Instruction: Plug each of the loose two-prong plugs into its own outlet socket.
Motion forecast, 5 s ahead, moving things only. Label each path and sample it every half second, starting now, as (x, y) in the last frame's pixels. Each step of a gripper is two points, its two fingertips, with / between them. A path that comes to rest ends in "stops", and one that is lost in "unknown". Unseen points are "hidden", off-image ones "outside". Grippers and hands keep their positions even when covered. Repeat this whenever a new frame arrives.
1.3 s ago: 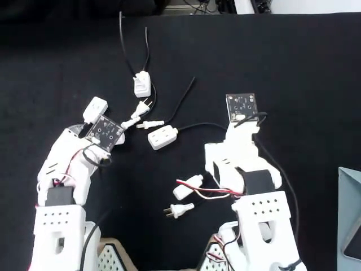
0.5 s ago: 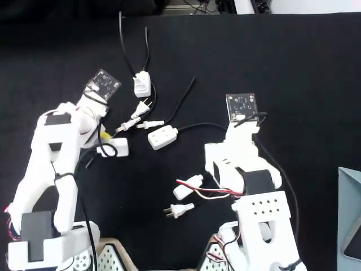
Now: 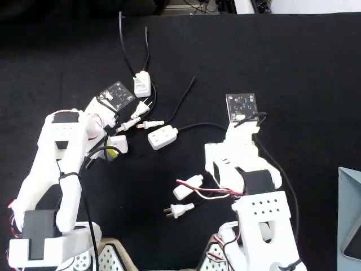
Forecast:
white outlet socket with black cord: (113, 146) (118, 151) (124, 156) (129, 161) (136, 168) (144, 175) (144, 174) (142, 173) (126, 177) (121, 180) (119, 180)
left gripper: (109, 137)/(117, 156) (112, 144)/(120, 162) (115, 152)/(123, 169) (118, 160)/(126, 175) (128, 164)/(135, 180) (138, 169)/(144, 185) (139, 168)/(147, 185) (137, 167)/(144, 183) (117, 173)/(127, 189) (115, 174)/(126, 187) (116, 172)/(128, 184)

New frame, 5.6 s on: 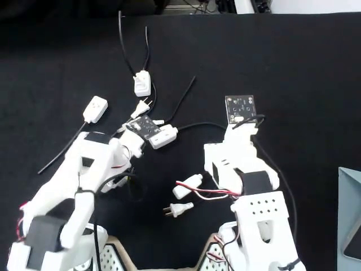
white outlet socket with black cord: (117, 179) (124, 183) (118, 183) (118, 183) (119, 185) (121, 187) (121, 187) (121, 187) (121, 186) (121, 186) (120, 183)
left gripper: (117, 170)/(129, 180) (124, 172)/(137, 183) (120, 169)/(139, 176) (110, 168)/(129, 173) (102, 171)/(120, 173) (95, 174)/(112, 172) (97, 177)/(115, 173) (101, 180)/(120, 175) (105, 183)/(123, 182) (114, 185)/(132, 195) (112, 177)/(125, 189)

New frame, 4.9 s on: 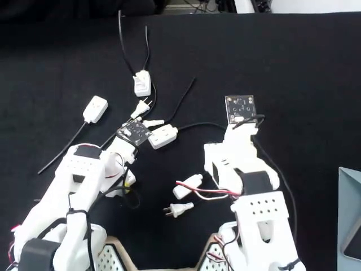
white two-prong plug with black cord: (151, 124) (151, 124) (151, 124) (151, 124) (151, 124) (151, 126) (154, 133) (156, 138) (158, 136) (162, 133) hidden
white outlet socket with black cord: (162, 137) (162, 137) (162, 137) (162, 137) (162, 137) (163, 139) (167, 146) (171, 153) (172, 156) stops
left gripper: (115, 178)/(128, 191) (103, 173)/(113, 181) (91, 167)/(99, 170) (83, 167)/(89, 168) (80, 171)/(84, 171) (80, 171)/(84, 171) (80, 172)/(84, 172) (80, 173)/(84, 173) (80, 173)/(85, 173) (81, 173)/(86, 173) (86, 163)/(90, 163)
right gripper: (221, 148)/(226, 148) (214, 143)/(220, 142) (207, 137)/(214, 136) (183, 126)/(192, 126) (153, 115)/(166, 117) (149, 122)/(162, 126) (150, 131)/(162, 134) (153, 135)/(162, 138) (155, 133)/(163, 134) (159, 131)/(167, 131) (160, 138)/(168, 135)

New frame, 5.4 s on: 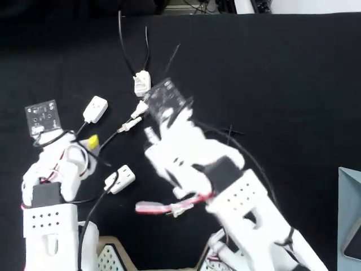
white two-prong plug with black cord: (153, 138) (143, 158) (143, 165) (141, 167) (133, 163) (130, 163) (129, 163) (130, 165) (131, 165) stops
left gripper: (91, 136)/(97, 135) (115, 138)/(124, 137) (111, 136)/(134, 139) (98, 136)/(120, 139) (62, 141)/(66, 139) (61, 143)/(65, 141) stops
right gripper: (152, 144)/(159, 139) (142, 163)/(148, 157) (142, 169)/(147, 162) (140, 170)/(146, 164) (131, 166)/(138, 161) (129, 164)/(136, 163) (127, 164)/(135, 164) (128, 165)/(136, 165) (129, 165)/(137, 166) stops

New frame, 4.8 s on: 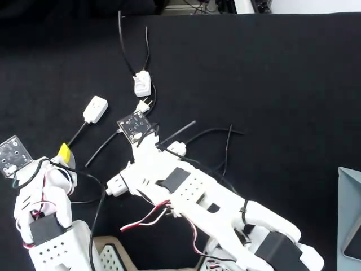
white outlet socket with black cord: (121, 182) (122, 183) (123, 184) (126, 184) (130, 183) (131, 183) (131, 183) (131, 183) (124, 178) (116, 134) (109, 89)
left gripper: (61, 145)/(64, 143) (61, 145)/(64, 143) (61, 145)/(64, 143) (62, 145)/(65, 143) (72, 147)/(76, 145) (96, 151)/(100, 150) (109, 167)/(118, 168) (117, 187)/(139, 199) (115, 178)/(133, 188) (109, 131)/(126, 139) (102, 84)/(119, 89)
right gripper: (130, 167)/(138, 167) (130, 169)/(137, 169) (130, 171)/(137, 171) (130, 172)/(139, 170) (144, 162)/(155, 158) (180, 137)/(188, 136) (209, 126)/(215, 127) stops

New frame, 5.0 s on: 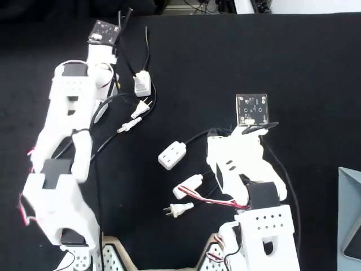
white outlet socket with black cord: (109, 89) (119, 90) stops
white outlet socket with black cord: (95, 110) hidden (96, 110) (96, 110) (97, 111) (96, 109) (83, 95) (88, 100) (107, 142) (120, 175) (123, 185)
left gripper: (102, 84)/(119, 89) (112, 85)/(127, 91) (103, 85)/(125, 83) (83, 103)/(98, 106) (86, 107)/(102, 112) (88, 110)/(103, 117) (75, 99)/(90, 104) (80, 104)/(95, 110) (97, 144)/(112, 151) (112, 174)/(127, 186) (118, 181)/(133, 196)

